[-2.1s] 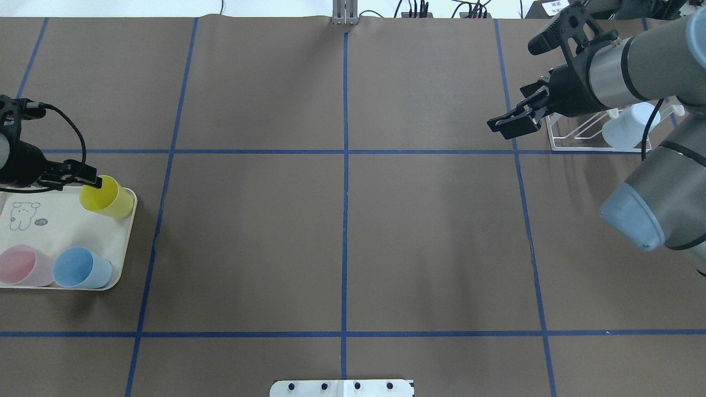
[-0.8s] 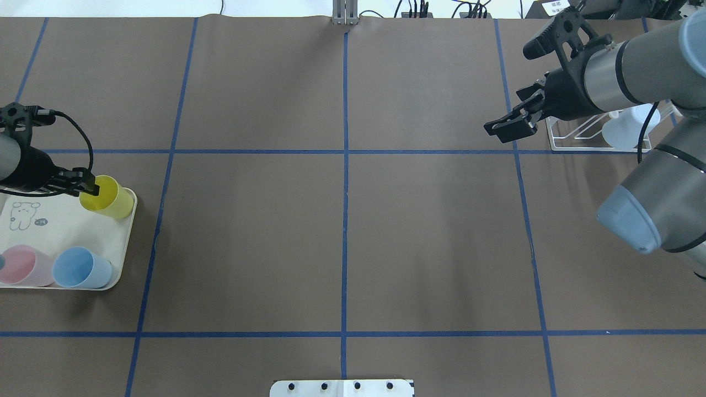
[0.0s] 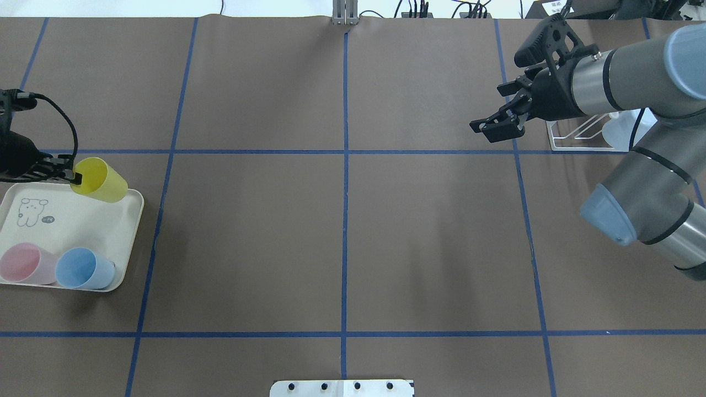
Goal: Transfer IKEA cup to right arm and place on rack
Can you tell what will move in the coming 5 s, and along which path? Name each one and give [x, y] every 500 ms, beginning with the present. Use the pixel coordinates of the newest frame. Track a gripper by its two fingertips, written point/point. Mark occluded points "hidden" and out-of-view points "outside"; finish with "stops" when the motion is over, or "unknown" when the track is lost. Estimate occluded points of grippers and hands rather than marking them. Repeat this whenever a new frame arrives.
yellow cup: [98, 181] [121, 158] [159, 134] [200, 107] [230, 95] [268, 118] [276, 122] [281, 120] [284, 121] [290, 119] [350, 87]
robot's left gripper: [79, 180]/[80, 180] [96, 160]/[96, 160] [148, 130]/[148, 129] [185, 109]/[186, 108] [217, 109]/[218, 108] [244, 129]/[245, 128] [254, 133]/[254, 132] [256, 133]/[256, 133] [260, 134]/[260, 133] [251, 134]/[267, 120] [211, 120]/[248, 86]
robot's right gripper: [473, 127]/[498, 94] [438, 120]/[458, 84] [398, 121]/[414, 79] [362, 140]/[374, 92] [326, 163]/[338, 112] [301, 163]/[316, 110] [293, 163]/[308, 110] [290, 158]/[301, 118] [290, 157]/[301, 117] [300, 152]/[311, 114] [351, 124]/[363, 91]

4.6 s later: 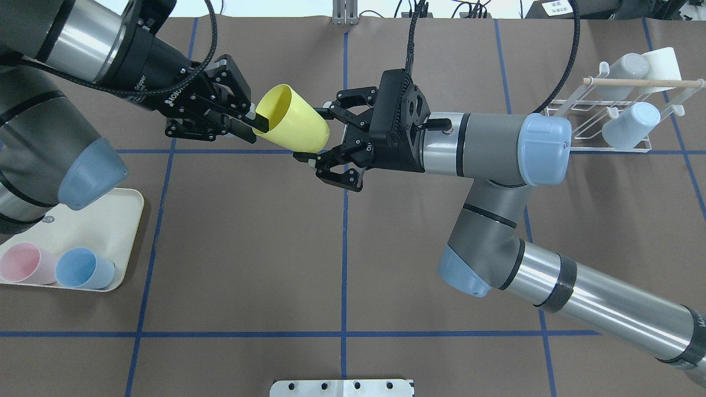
yellow cup: [290, 119] [366, 79] [428, 44] [488, 9] [550, 5] [612, 2] [613, 18] [612, 34] [609, 48] [598, 61] [589, 74]
robot's left gripper: [243, 133]/[267, 112] [200, 118]/[235, 86] [129, 105]/[162, 82] [83, 110]/[116, 99] [71, 116]/[105, 108] stops
robot's right gripper: [307, 149]/[318, 112] [369, 113]/[380, 81] [440, 66]/[450, 34] [513, 29]/outside [606, 2]/outside outside [648, 10]/outside [643, 32]/[613, 17] [640, 42]/[610, 28] [631, 48]/[602, 35] [633, 48]/[592, 29]

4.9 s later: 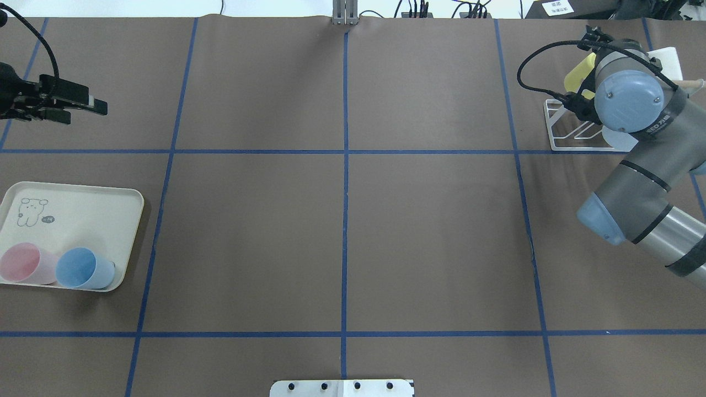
pink cup: [26, 265] [26, 265] [26, 265] [26, 265] [26, 265] [27, 265] [28, 265] [30, 264] [35, 246] [46, 198] [97, 154]
robot's left gripper: [71, 118]/[105, 110] [70, 116]/[104, 109] [30, 119]/[66, 118] outside/[10, 154] outside/[3, 220] outside/[10, 254] outside/[28, 256] [10, 255]/[22, 256] [12, 246]/[13, 247] [24, 187]/[25, 187] [85, 141]/[86, 141]
robot's right gripper: [635, 50]/[593, 31] [624, 41]/[586, 16] [591, 54]/[575, 12] [539, 79]/[556, 27] [484, 122]/[514, 81] [471, 154]/[500, 116] [471, 155]/[500, 118] [470, 156]/[499, 119] [464, 159]/[493, 122] [435, 153]/[463, 116] [403, 149]/[427, 111]

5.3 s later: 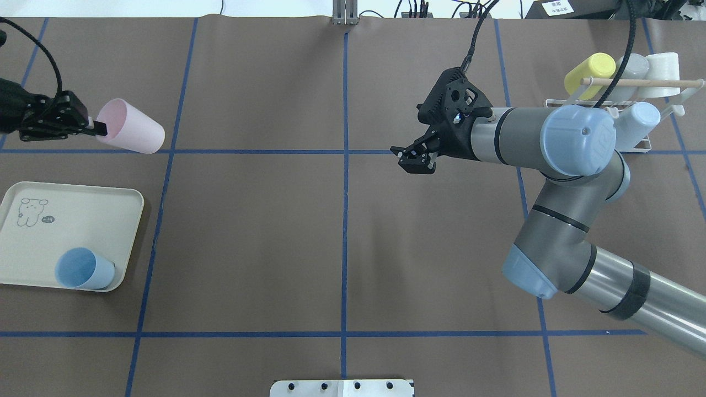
pink cup: [129, 127] [210, 113] [287, 101] [302, 112] [309, 118] [316, 125] [319, 126] [319, 122] [342, 117] [427, 107] [512, 96]
robot's left gripper: [126, 121]/[126, 121] [212, 115]/[213, 115] [262, 111]/[262, 111] [278, 122]/[279, 121] [283, 130]/[284, 130] [290, 136]/[291, 136] [293, 136]/[294, 136] [294, 135]/[295, 134] [270, 139]/[295, 114] [183, 133]/[215, 112] [121, 142]/[154, 130]
robot's right gripper: [386, 151]/[410, 112] [352, 155]/[375, 114] [326, 164]/[350, 120] [321, 166]/[345, 119] [322, 166]/[343, 118] [322, 166]/[343, 118] [322, 158]/[341, 116] [324, 152]/[339, 118] [337, 146]/[352, 112] [406, 124]/[421, 92] [515, 112]/[526, 77]

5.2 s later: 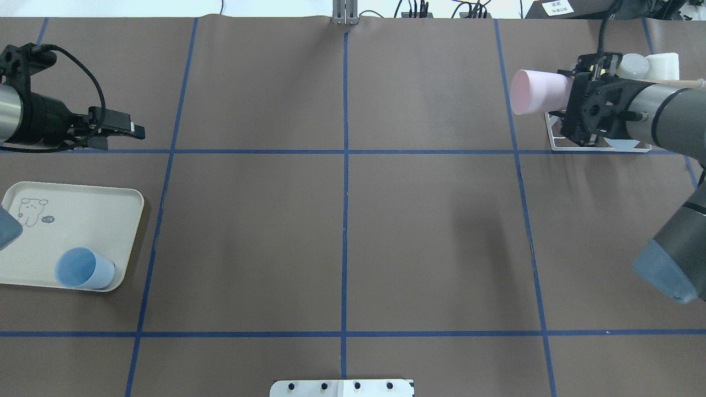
pink cup: [541, 93] [631, 91] [682, 89] [696, 93] [695, 97] [694, 101] [688, 105] [678, 110] [672, 118] stops
robot's left gripper: [108, 144]/[143, 134] [88, 147]/[123, 141] [87, 148]/[122, 142] [88, 149]/[124, 144] [89, 150]/[124, 145] [89, 151]/[124, 145] [90, 151]/[125, 145] [90, 151]/[125, 145] [90, 151]/[125, 145] [81, 148]/[117, 143] [36, 153]/[73, 153]
robot's right gripper: [552, 110]/[561, 75] [650, 100]/[650, 65] outside outside outside outside outside/[702, 72] outside/[687, 72] outside/[680, 67] [698, 81]/[667, 52] [649, 107]/[650, 61]

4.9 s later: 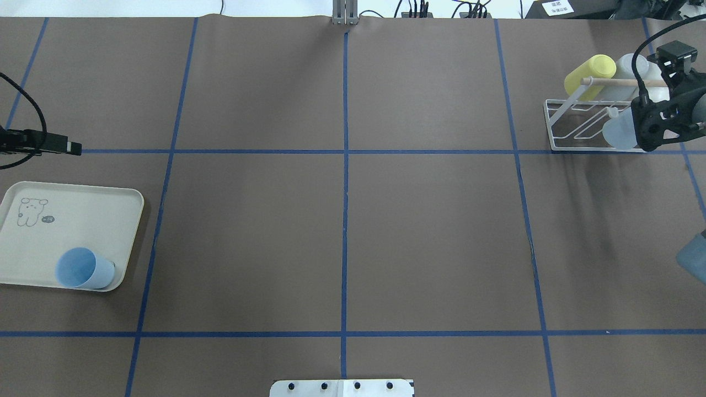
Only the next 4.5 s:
blue cup: [85, 268] [85, 268] [85, 268] [85, 268] [85, 268] [85, 268] [84, 269] [83, 268] [95, 230] [156, 187]
robot's left gripper: [43, 150]/[80, 150] [26, 170]/[64, 172] [39, 207]/[76, 210] [23, 239]/[61, 244] [28, 257]/[65, 263] [44, 265]/[69, 268] [58, 267]/[64, 267] [58, 263]/[59, 263] [65, 231]/[65, 231] [132, 191]/[132, 190]
robot's right gripper: [660, 101]/[653, 58] [616, 124]/[640, 76] [584, 151]/[613, 114] [574, 166]/[602, 132] [572, 170]/[599, 136] [570, 172]/[597, 138] [570, 172]/[597, 138] [568, 172]/[595, 139] [524, 155]/[547, 120] [467, 150]/[487, 112]

